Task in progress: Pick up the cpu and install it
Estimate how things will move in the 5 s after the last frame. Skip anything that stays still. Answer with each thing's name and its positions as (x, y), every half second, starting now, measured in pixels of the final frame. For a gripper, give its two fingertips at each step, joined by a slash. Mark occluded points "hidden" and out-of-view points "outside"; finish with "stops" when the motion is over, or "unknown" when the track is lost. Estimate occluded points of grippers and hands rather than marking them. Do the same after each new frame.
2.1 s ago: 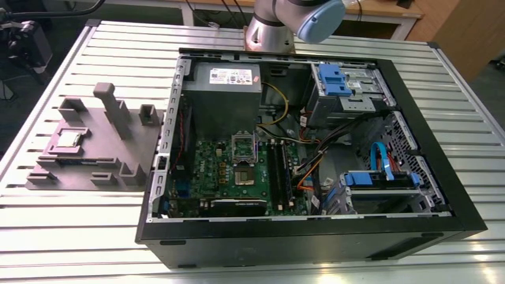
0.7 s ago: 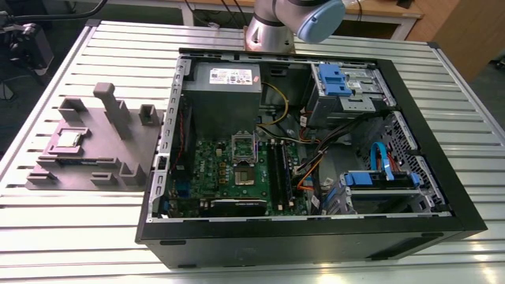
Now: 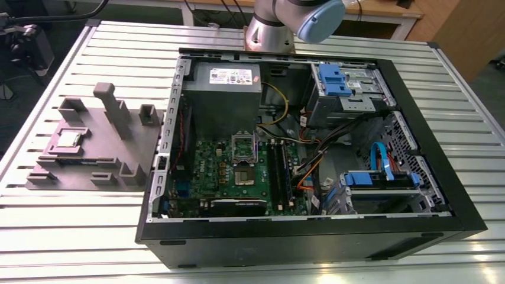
gripper: (46, 91)/(6, 90) (46, 91)/(6, 90) (47, 92)/(7, 91) (52, 99)/(13, 98) stops

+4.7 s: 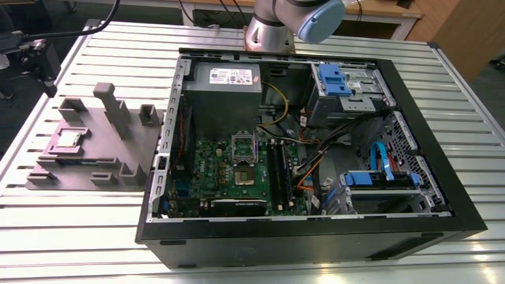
gripper: (53, 100)/(15, 100) (54, 100)/(15, 101) (55, 102)/(16, 103) (58, 105)/(19, 106) (60, 109)/(22, 110) (61, 110)/(24, 111) (62, 111)/(24, 112) (64, 114)/(27, 115) (66, 117)/(30, 118) stops

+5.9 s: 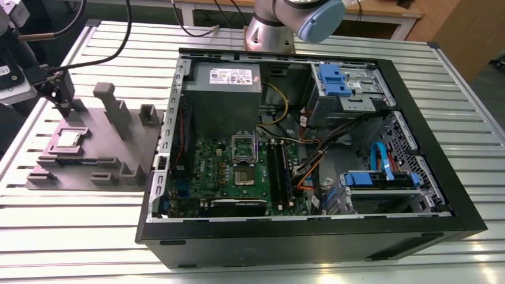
gripper: (68, 120)/(32, 121) (71, 119)/(36, 121) (72, 120)/(38, 122) (73, 122)/(39, 123) (74, 123)/(40, 124) (74, 124)/(40, 126) (74, 124)/(40, 126) (74, 124)/(41, 126) (74, 124)/(41, 126) (75, 126)/(42, 127) (77, 128)/(44, 129)

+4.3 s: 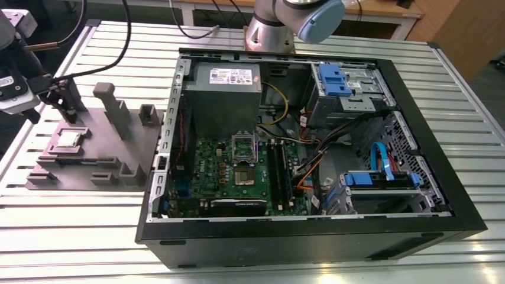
gripper: (75, 125)/(41, 127) (76, 128)/(43, 128) (77, 129)/(44, 130) (77, 130)/(44, 130) (77, 130)/(45, 130) (76, 130)/(47, 131) (78, 133)/(49, 133) (79, 134)/(51, 135) (79, 137)/(51, 137) (79, 139)/(52, 140) (81, 141)/(53, 141)

